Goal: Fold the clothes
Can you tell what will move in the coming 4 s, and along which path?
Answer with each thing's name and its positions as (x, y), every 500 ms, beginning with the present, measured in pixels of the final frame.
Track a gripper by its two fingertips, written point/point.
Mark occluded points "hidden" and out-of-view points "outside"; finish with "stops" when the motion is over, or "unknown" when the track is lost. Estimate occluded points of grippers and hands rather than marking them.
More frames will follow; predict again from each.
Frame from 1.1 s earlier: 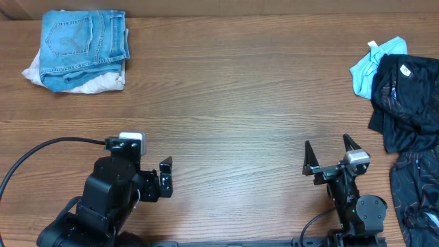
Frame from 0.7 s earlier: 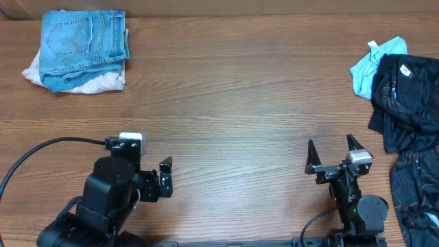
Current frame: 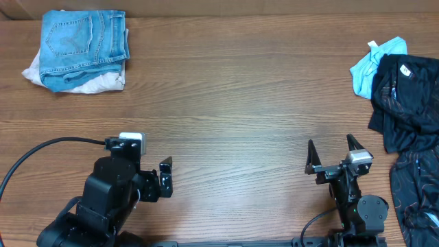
robot's left gripper: (129, 157)/(170, 160) (128, 155)/(169, 157) (138, 141)/(174, 148) (130, 142)/(166, 147) (123, 144)/(159, 147) (118, 144)/(155, 145) stops

